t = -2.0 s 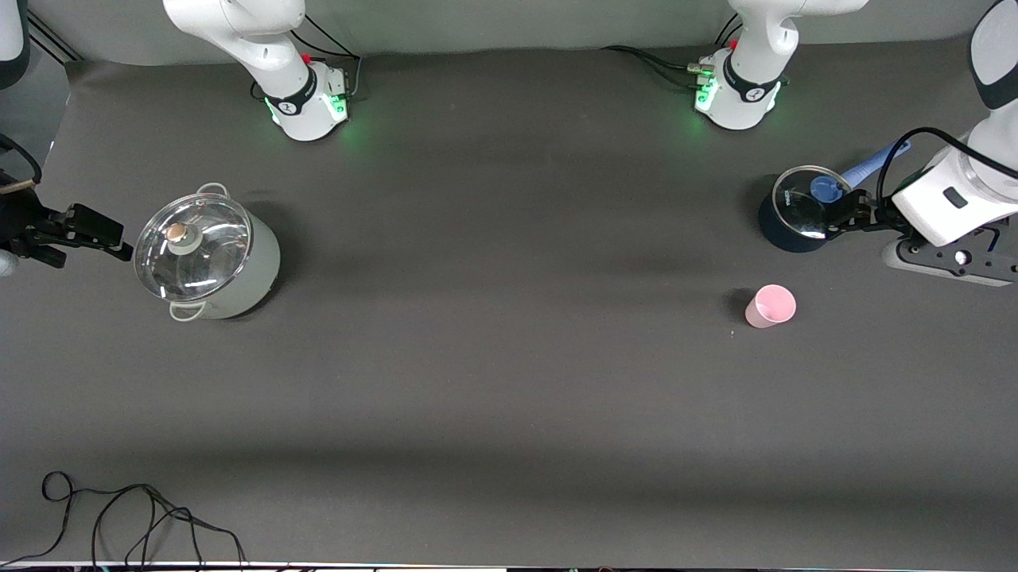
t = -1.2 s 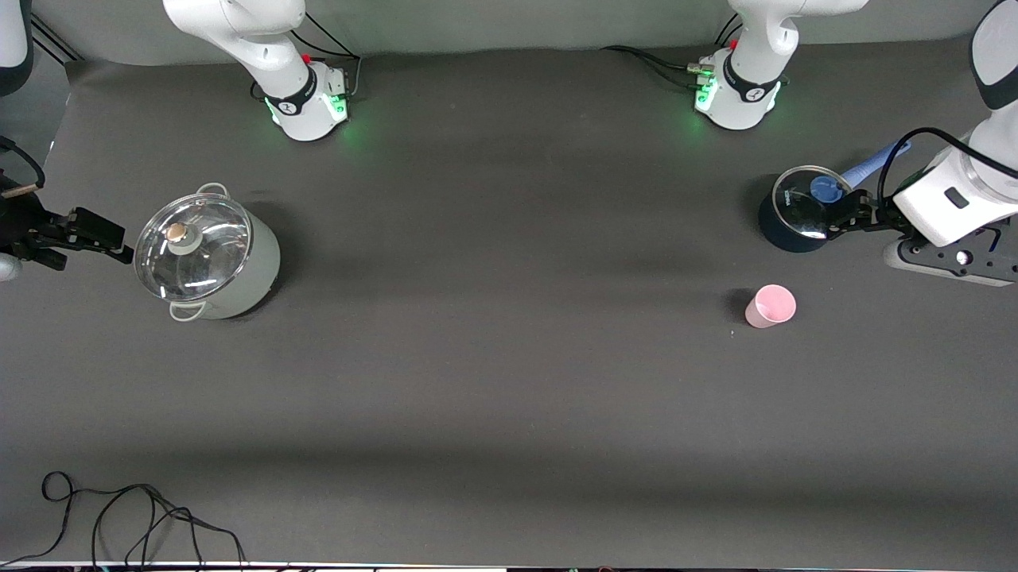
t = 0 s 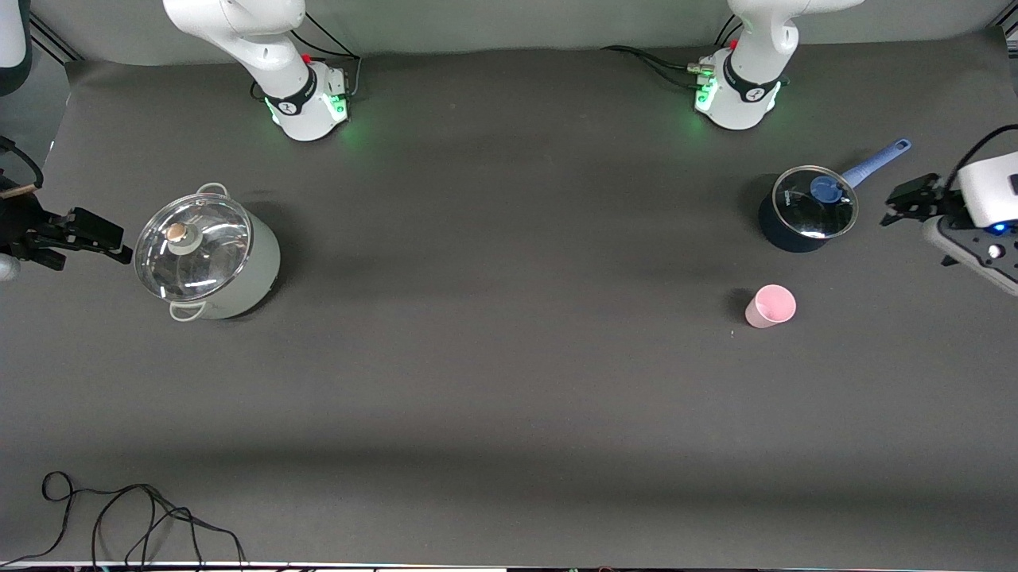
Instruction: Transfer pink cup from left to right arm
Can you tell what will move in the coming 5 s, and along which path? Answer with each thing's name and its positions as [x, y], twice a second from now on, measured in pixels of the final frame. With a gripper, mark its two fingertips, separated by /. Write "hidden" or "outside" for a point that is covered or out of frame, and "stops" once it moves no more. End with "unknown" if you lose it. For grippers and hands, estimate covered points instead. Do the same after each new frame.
robot's left gripper: [885, 222]/[942, 258] [948, 223]/[988, 276] [968, 241]/[994, 296] [931, 263]/[948, 314] [875, 280]/[885, 326] [833, 279]/[840, 320] [809, 278]/[816, 317] [787, 284]/[793, 323] [770, 292]/[776, 331] [762, 297]/[768, 336] [755, 298]/[761, 338]

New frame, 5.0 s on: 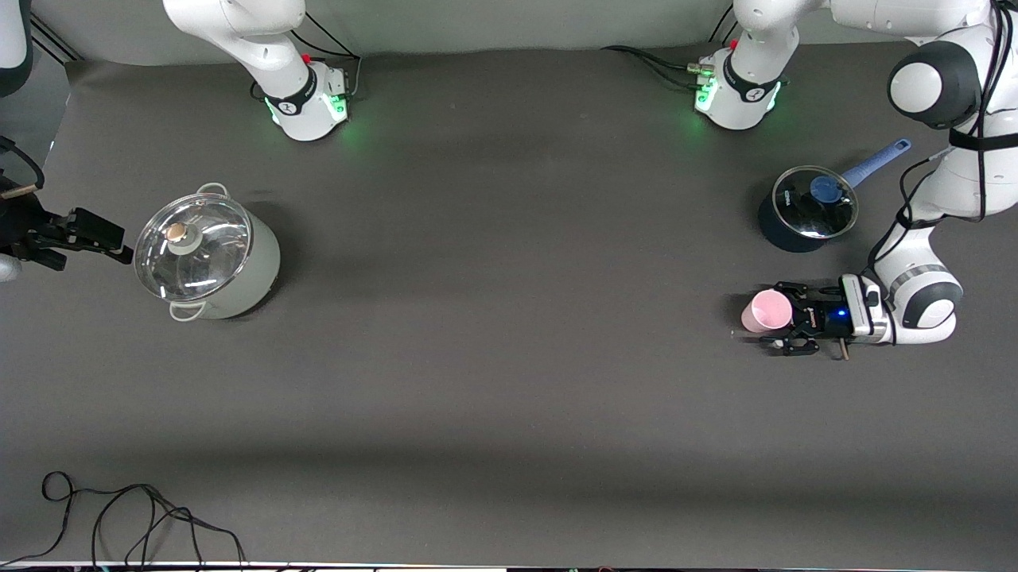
pink cup: [767, 311] [765, 313] [747, 323] [729, 334] [690, 355] [619, 383] [548, 372] [487, 340] [426, 308] [389, 288] [375, 277]
robot's left gripper: [755, 298]/[761, 337] [751, 300]/[757, 339] [743, 306]/[746, 335] [724, 315]/[726, 342] [667, 345]/[672, 373] [596, 379]/[605, 411] [524, 367]/[536, 400] [469, 343]/[482, 376] [392, 298]/[407, 332] [368, 285]/[385, 319] [355, 276]/[373, 309]
robot's right gripper: [67, 264]/[128, 258] [64, 261]/[126, 255] [58, 261]/[121, 255] [58, 261]/[121, 255] [62, 255]/[124, 250] [62, 255]/[124, 250] [63, 255]/[125, 250] [77, 255]/[139, 254] [160, 256]/[212, 273] [252, 237]/[285, 277] [311, 227]/[334, 277]

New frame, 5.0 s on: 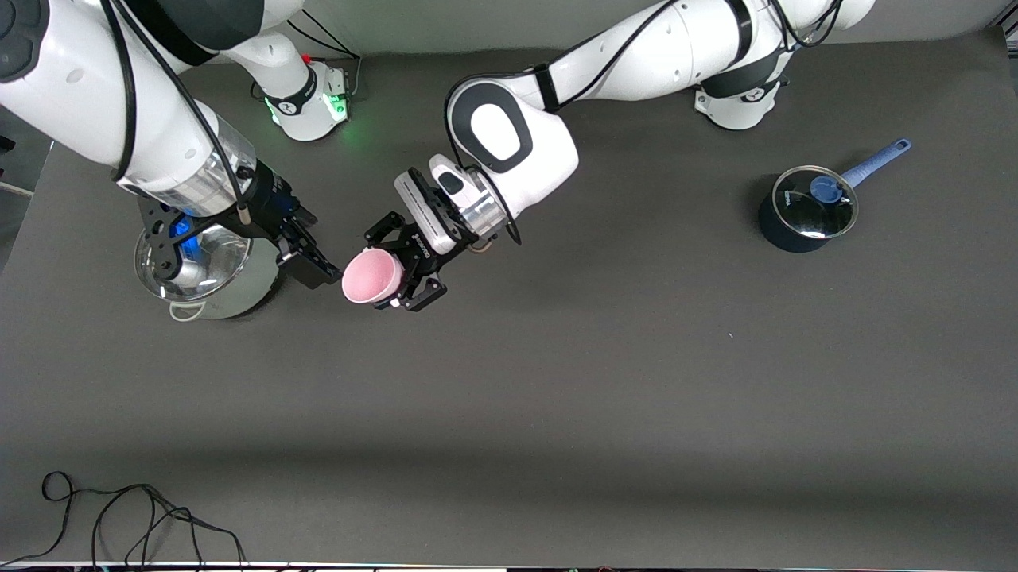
pink cup: [374, 276] [375, 278] [375, 278] [374, 278] [371, 277] [369, 274] [372, 276] [356, 292] [270, 326] [130, 338] [66, 362]
robot's left gripper: [354, 276]/[373, 309] [354, 279]/[374, 311] [353, 278]/[373, 311] [353, 278]/[373, 311] [352, 277]/[372, 310] [348, 272]/[368, 305] [350, 275]/[372, 311] [356, 274]/[385, 321] [385, 310]/[418, 356] [426, 344]/[454, 394] [480, 364]/[500, 420]
robot's right gripper: [313, 227]/[336, 277] [341, 239]/[365, 290] [343, 231]/[369, 281] [345, 231]/[367, 272] [354, 242]/[365, 261] [360, 253]/[361, 255] [361, 255]/[362, 257] [346, 270]/[347, 272] [265, 313]/[266, 314] [92, 337]/[94, 337] [32, 361]/[35, 361]

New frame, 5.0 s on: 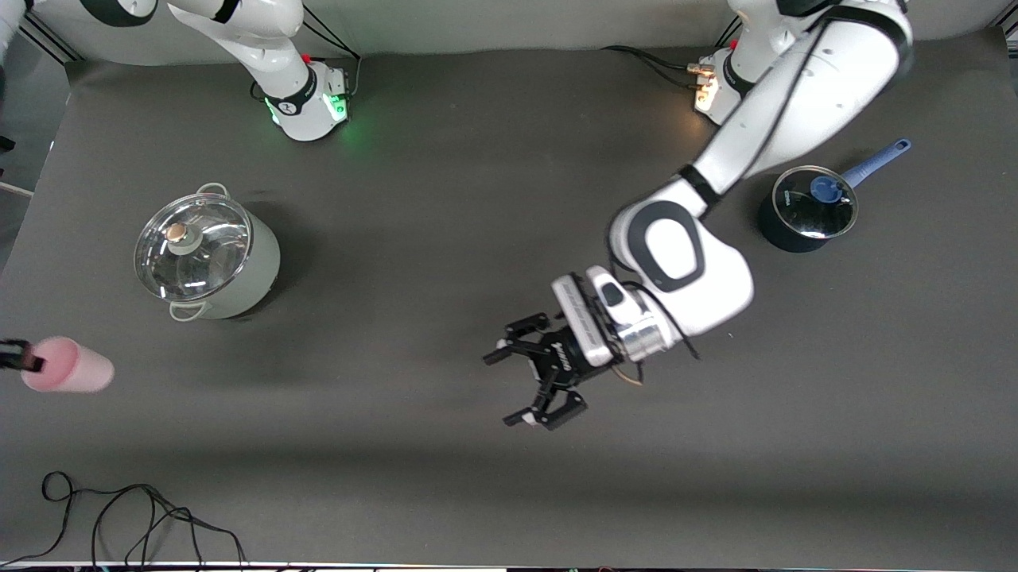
pink cup: [67, 365] [158, 403] [209, 415] stops
robot's left gripper: [484, 365]/[504, 421] [605, 364]/[611, 423] [738, 306]/[729, 367] [831, 220]/[820, 284] [888, 184]/[905, 252] [895, 180]/[937, 241] [886, 188]/[953, 230] [856, 193]/[921, 229] [843, 191]/[910, 220] [824, 197]/[893, 221] [846, 196]/[922, 212]
robot's right gripper: [38, 365]/[40, 365] [135, 404]/[137, 403] [187, 414]/[188, 414] [189, 416]/[197, 415] [174, 423]/[198, 422] [121, 403]/[168, 400] [95, 357]/[146, 363] [104, 308]/[156, 314] [91, 290]/[144, 296] [75, 277]/[132, 276] [75, 276]/[133, 275]

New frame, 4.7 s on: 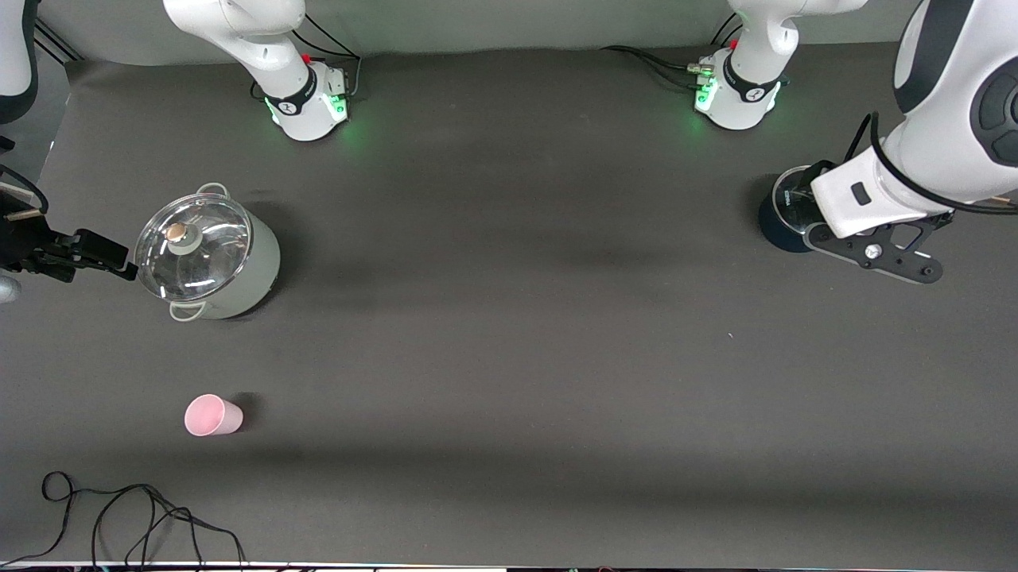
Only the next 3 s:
robot's left gripper: [820, 195]/[891, 217] [885, 213]/[967, 224] [873, 217]/[946, 229] [840, 210]/[909, 223] [852, 222]/[923, 235] stops

